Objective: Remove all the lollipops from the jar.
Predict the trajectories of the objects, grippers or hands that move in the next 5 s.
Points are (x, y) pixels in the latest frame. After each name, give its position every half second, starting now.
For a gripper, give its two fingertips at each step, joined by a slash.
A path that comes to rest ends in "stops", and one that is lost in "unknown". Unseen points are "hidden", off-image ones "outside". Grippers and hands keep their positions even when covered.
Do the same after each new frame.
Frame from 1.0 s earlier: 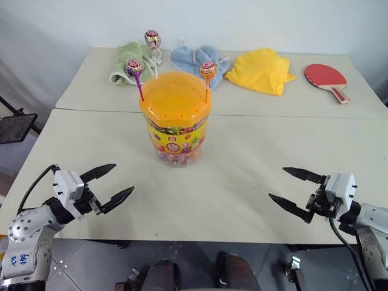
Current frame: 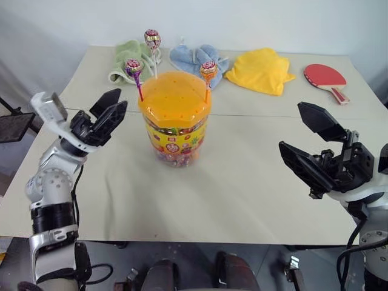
purple lollipop with red stick: (136, 76) (138, 76) (124, 105) (106, 142) (87, 179) (93, 167) (91, 169) (91, 169) (88, 170) (92, 168) (91, 168)
pink lollipop with white stick: (153, 50) (156, 50) (156, 50) (153, 50) (151, 50) (155, 50) (151, 50) (127, 72) (95, 100) (103, 162) (111, 175)
left gripper: (121, 89)/(127, 101) (140, 82)/(147, 93) (125, 112)/(129, 118) (103, 147)/(106, 150) (81, 182)/(84, 183) (84, 89)/(92, 102) (151, 59)/(164, 72) (129, 80)/(140, 87) (99, 108)/(104, 111) (102, 169)/(105, 171) (110, 161)/(115, 171)
right gripper: (298, 103)/(279, 142) (284, 115)/(264, 154) (273, 127)/(260, 168) (260, 141)/(254, 186) (247, 155)/(248, 203) (289, 115)/(276, 152) (303, 94)/(289, 126) (286, 103)/(274, 139) (267, 113)/(260, 154) (238, 155)/(241, 200) (234, 141)/(231, 180)

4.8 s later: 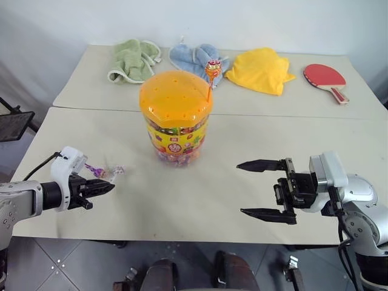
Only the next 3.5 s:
purple lollipop with red stick: (92, 168) (91, 169) (89, 171) (87, 173) (86, 173) (84, 173) hidden hidden
pink lollipop with white stick: (113, 176) (109, 172) (106, 174) (103, 175) (101, 176) (101, 176) hidden hidden
orange lollipop: (212, 77) (210, 77) (206, 77) (201, 78) (198, 78) (196, 75) (252, 109) (309, 167)
left gripper: (111, 182)/(115, 186) (108, 130)/(114, 149) (110, 124)/(118, 145) (112, 118)/(122, 141) (114, 114)/(124, 138) (112, 102)/(121, 126) (129, 121)/(133, 152) (144, 152)/(145, 187)
right gripper: (236, 166)/(240, 210) (230, 103)/(218, 135) (218, 100)/(209, 122) (205, 97)/(201, 108) (195, 92)/(190, 102) (191, 85)/(186, 94) (248, 116)/(246, 120) (310, 172)/(308, 174)

